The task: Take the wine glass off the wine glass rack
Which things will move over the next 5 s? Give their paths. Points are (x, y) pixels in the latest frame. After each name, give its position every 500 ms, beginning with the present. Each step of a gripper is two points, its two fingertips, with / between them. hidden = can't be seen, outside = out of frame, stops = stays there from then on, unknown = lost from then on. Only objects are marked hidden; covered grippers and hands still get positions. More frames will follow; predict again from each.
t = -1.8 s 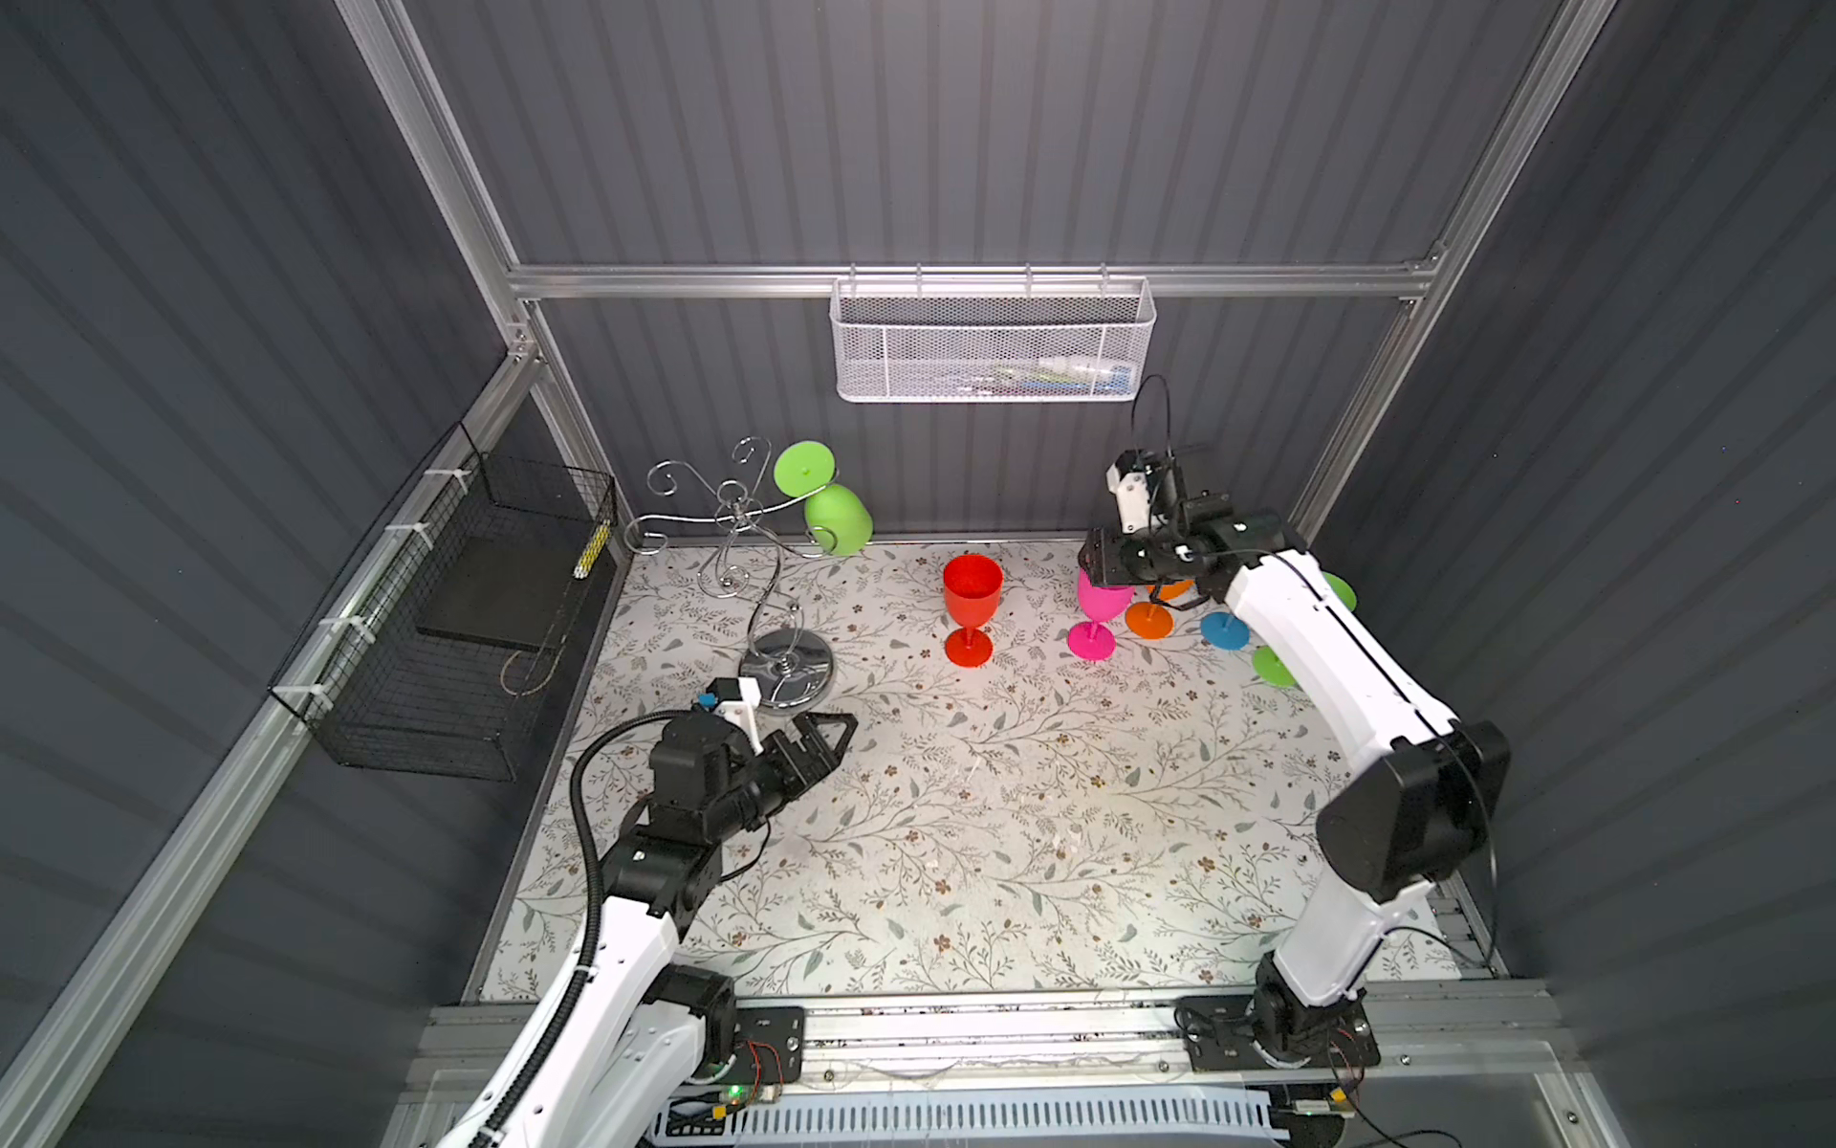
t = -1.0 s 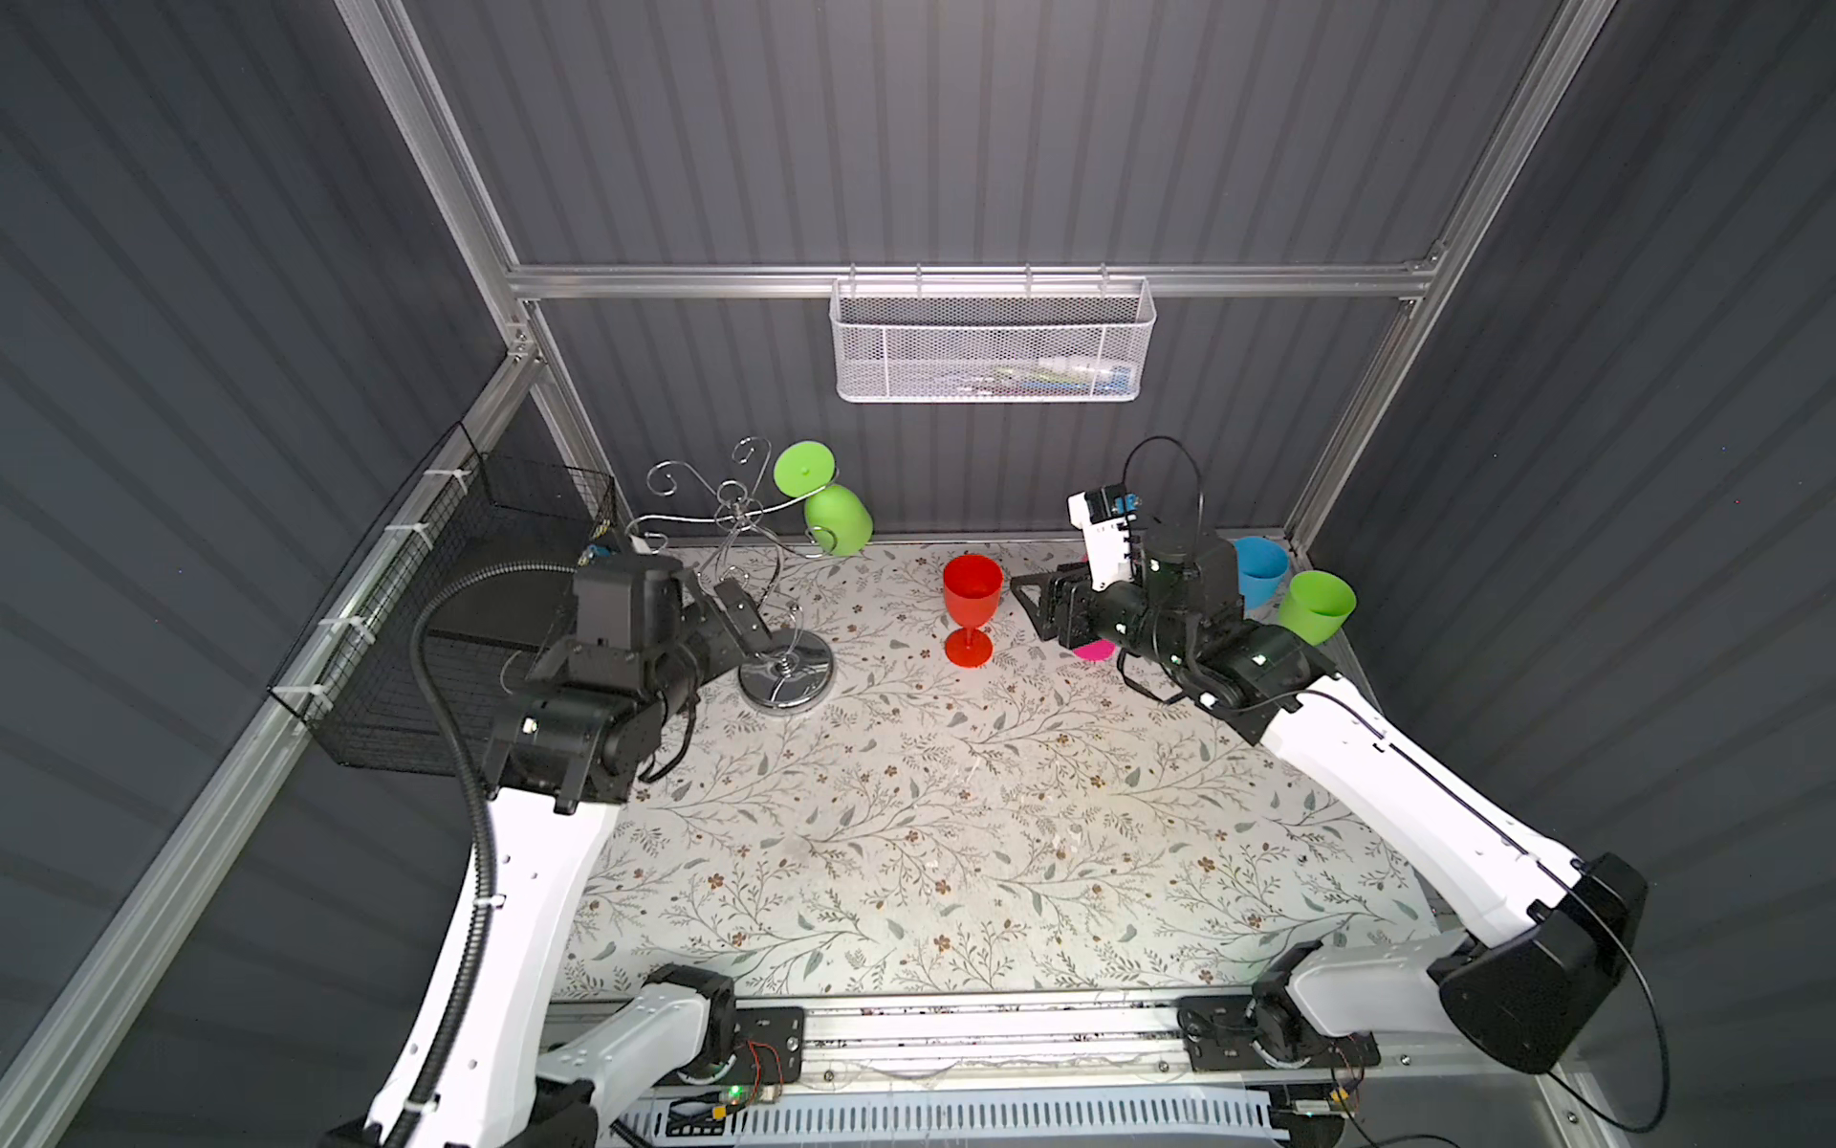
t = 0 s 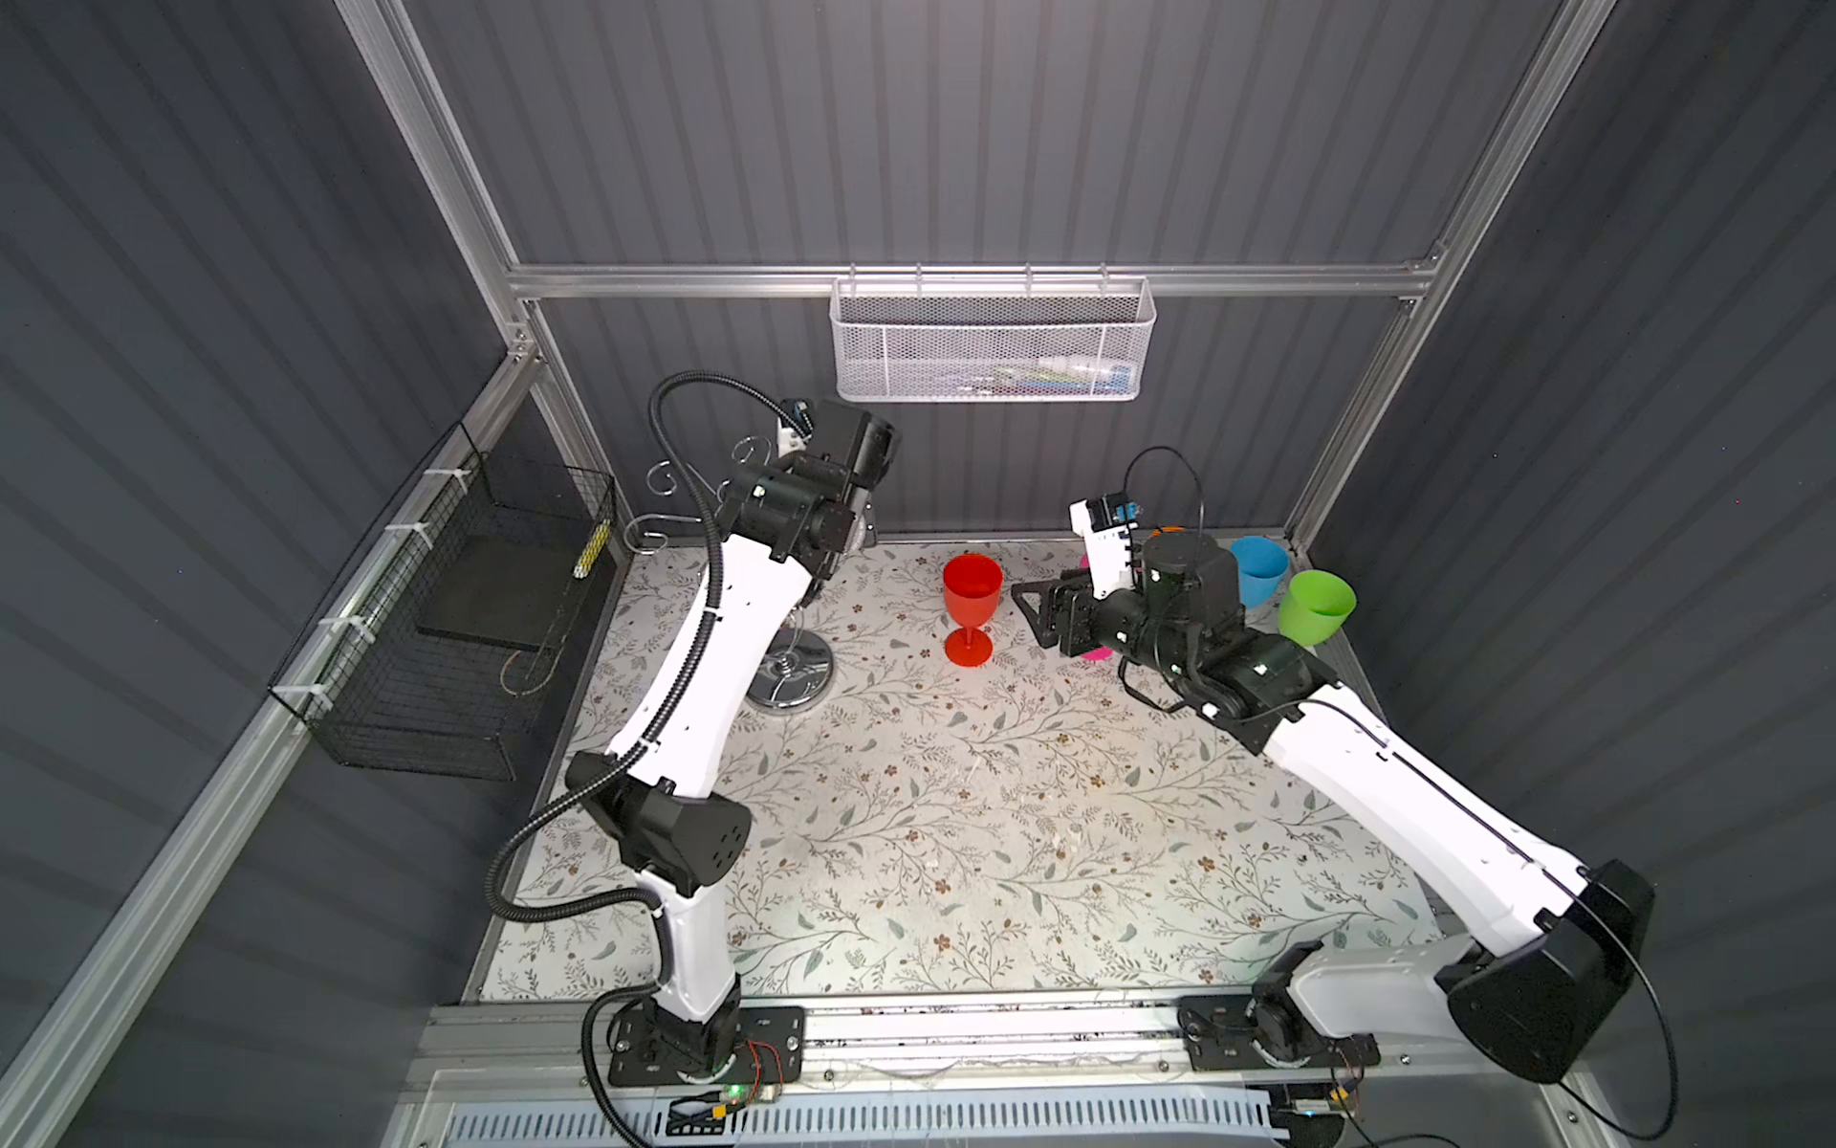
green plastic wine glass: hidden hidden (835, 511) (837, 515) (841, 525) (847, 537) stops
left gripper: (872, 537)/(849, 517) (872, 551)/(844, 533) (865, 568)/(837, 550) (831, 583)/(807, 565) (808, 589)/(789, 566) (787, 595)/(773, 564) (766, 596)/(754, 560) (763, 589)/(754, 546) (784, 583)/(773, 529) (786, 594)/(775, 537) (792, 606)/(783, 554)
right gripper: (1010, 588)/(1041, 643) (1017, 588)/(1046, 645) (1016, 591)/(1045, 648) (1004, 594)/(1037, 651) (991, 592)/(1024, 649) (976, 590)/(1009, 645) (941, 570)/(974, 620) (885, 523)/(908, 561) (849, 493)/(861, 530) (835, 494)/(849, 525) (829, 499)/(843, 528)

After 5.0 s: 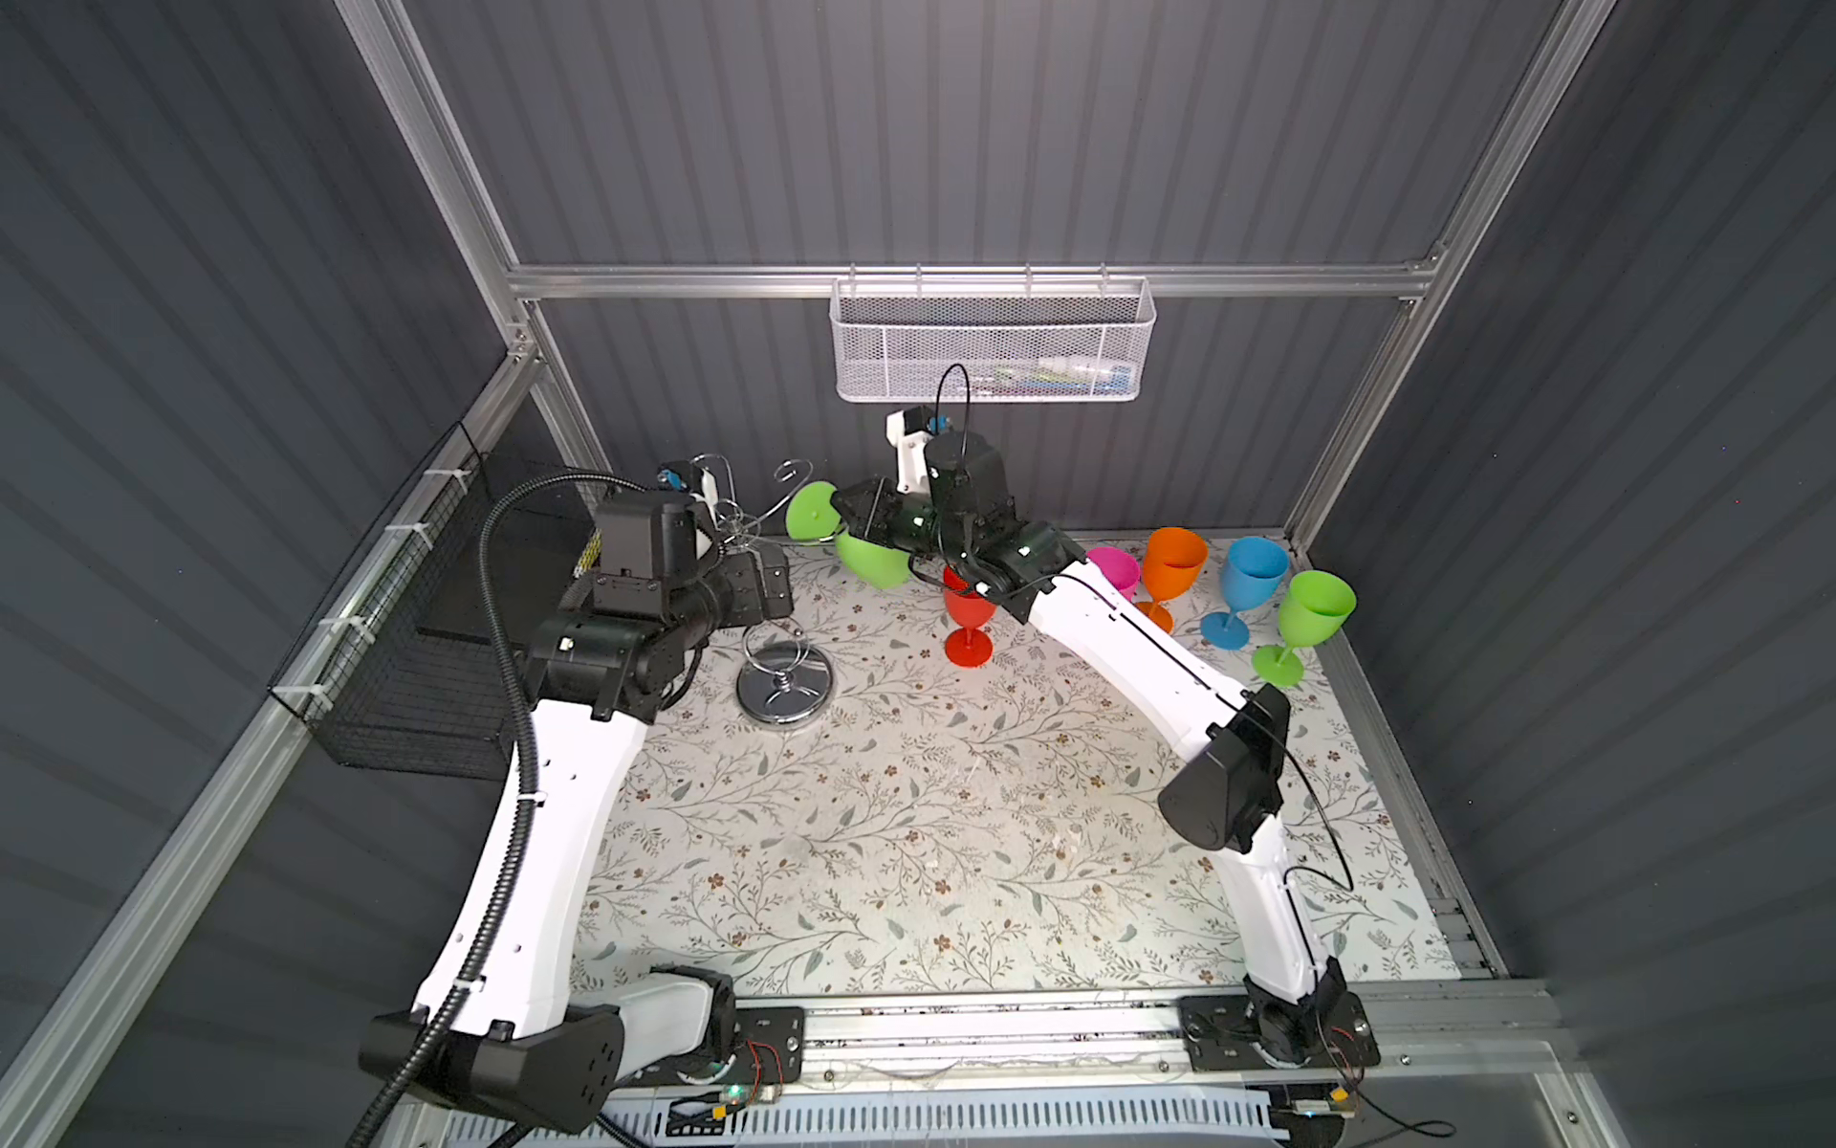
green plastic wine glass: (852, 537) (849, 537) (849, 541) (843, 528) (843, 524) (839, 529) (820, 529) (828, 515) (889, 497) (950, 479) (934, 590)
left gripper: (792, 606)/(783, 554) (792, 617)/(783, 563) (792, 622)/(783, 565) (792, 625)/(783, 567) (792, 626)/(783, 568) (792, 626)/(783, 568) (791, 627)/(782, 569) (789, 629)/(780, 571) (789, 629)/(780, 571) (789, 629)/(780, 571) (790, 669)/(774, 626)
right gripper: (829, 499)/(843, 528) (829, 499)/(843, 528) (836, 502)/(846, 530) (844, 488)/(853, 516) (853, 484)/(861, 511) (849, 491)/(858, 517) (829, 492)/(838, 518) (838, 479)/(845, 505) (904, 465)/(907, 491) (970, 451)/(970, 476) (941, 605)/(944, 626)

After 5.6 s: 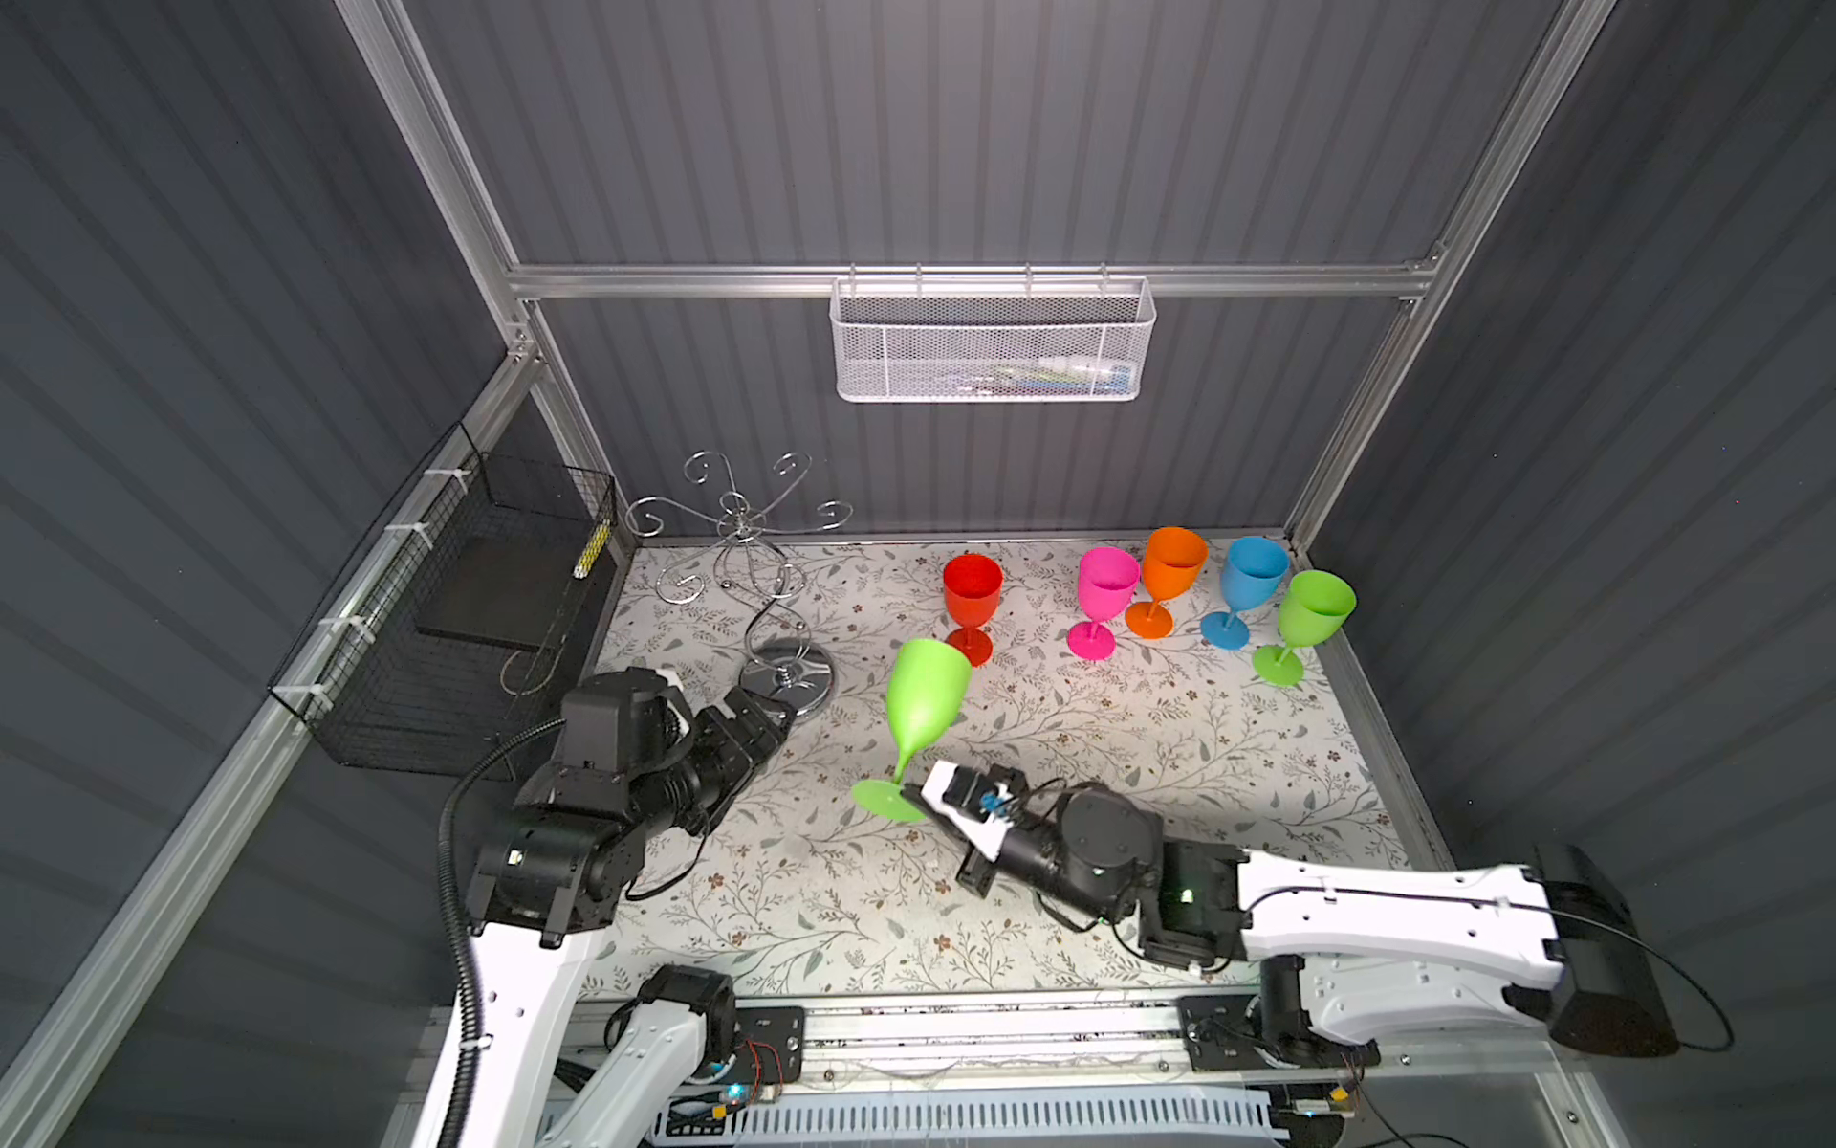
green plastic wine glass: (915, 723) (893, 722) (870, 721) (855, 726) (874, 738) (894, 729) (908, 715) (921, 700) (1007, 655) (1045, 625) (1041, 621)
left gripper: (792, 717)/(766, 692) (799, 745)/(777, 724) (806, 773)/(789, 757) (814, 798)/(799, 786) (831, 797)/(815, 785) (851, 775)/(832, 765) (861, 757)/(840, 748) (866, 746)/(843, 738) (869, 746)/(827, 735) (860, 751)/(819, 742) (832, 749)/(804, 728)
right gripper: (907, 789)/(912, 806) (878, 796)/(884, 813) (849, 804)/(855, 819) (832, 806)/(830, 828) (929, 731)/(900, 773) (963, 679)/(932, 719) (939, 674)/(917, 711) (927, 674)/(909, 709) (1003, 634)/(983, 668) (1030, 598)/(1012, 628) (1031, 581)/(1030, 617)

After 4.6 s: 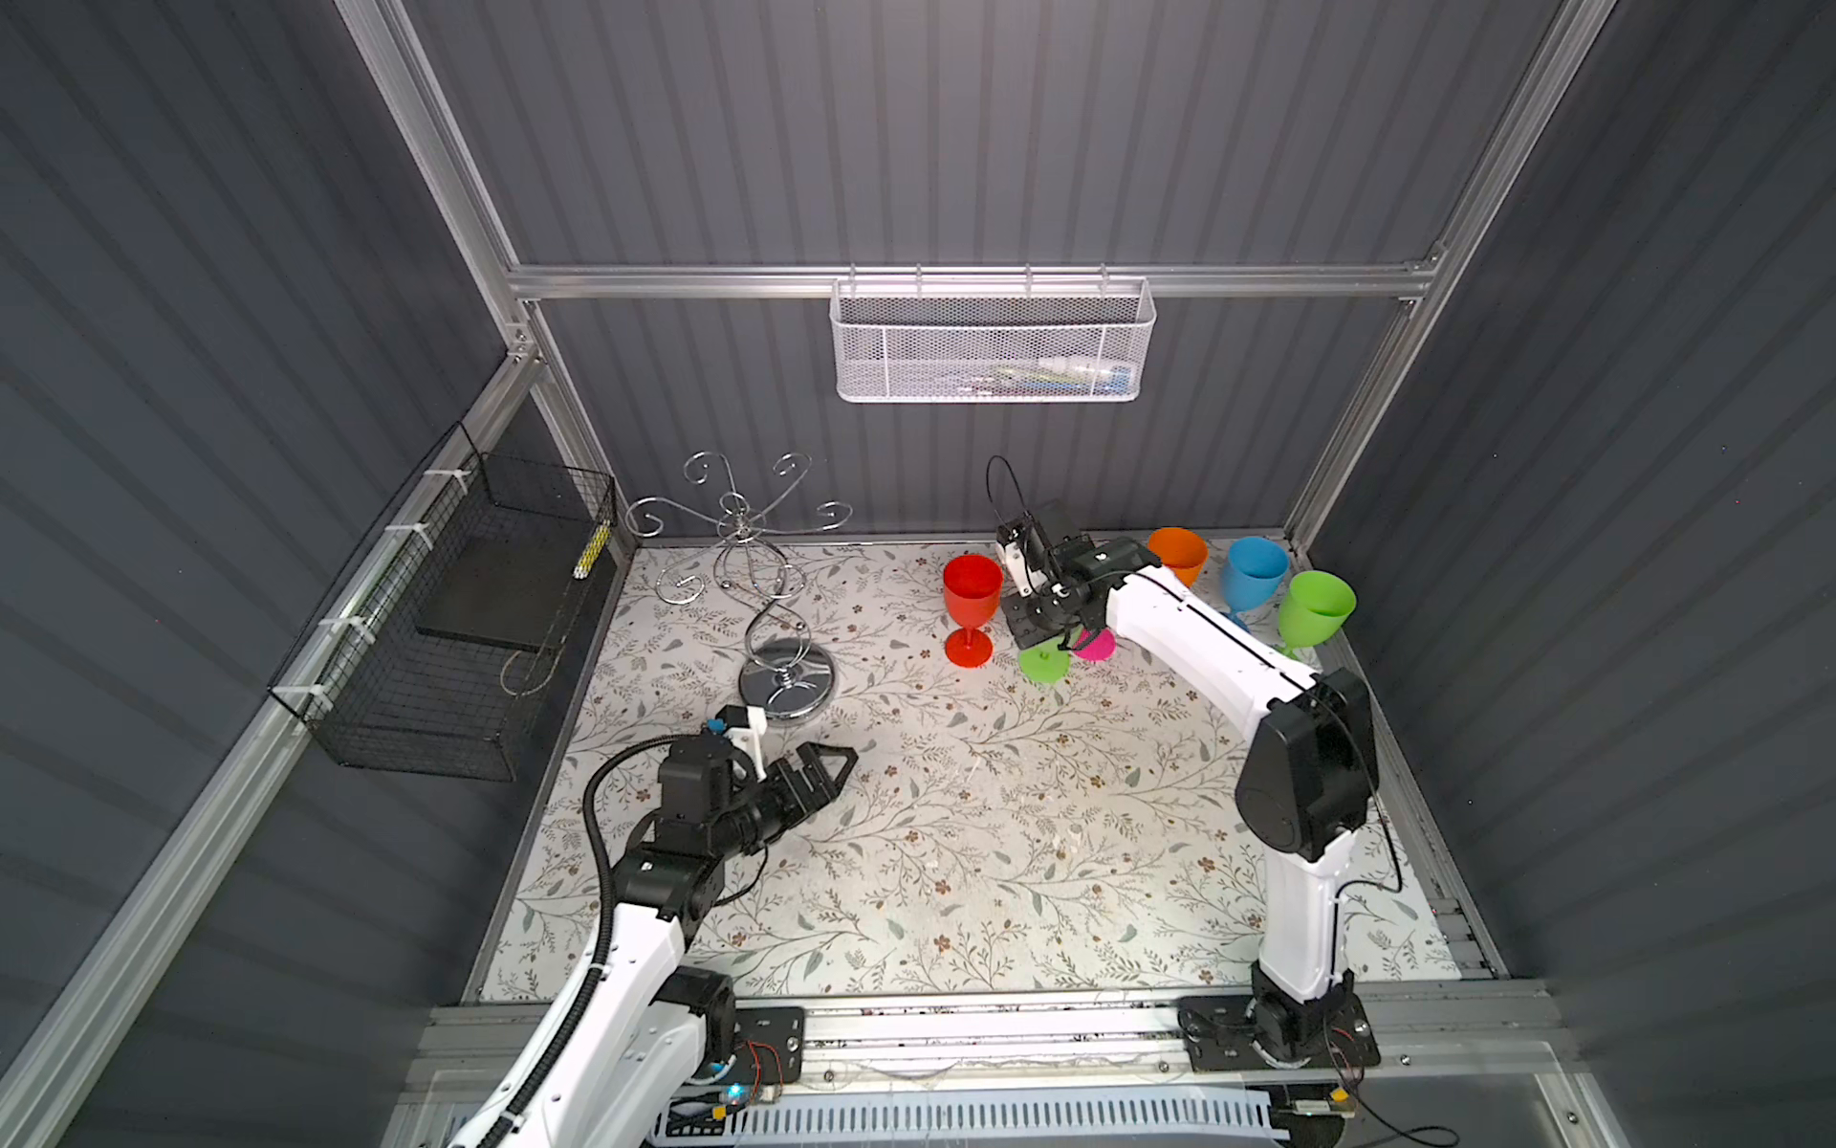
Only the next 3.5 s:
left gripper: (858, 752)/(818, 743) (826, 749)/(800, 724) (796, 750)/(780, 711) (779, 762)/(757, 717) (786, 739)/(755, 701) (783, 715)/(746, 689) (786, 697)/(746, 677) (786, 697)/(746, 677)
right gripper: (1033, 591)/(1015, 620) (1031, 578)/(1033, 617) (1060, 590)/(1073, 639) (1186, 686)/(1180, 744) (1213, 715)/(1194, 763) (1213, 686)/(1196, 735) (1212, 669)/(1193, 715) (1211, 672)/(1193, 717)

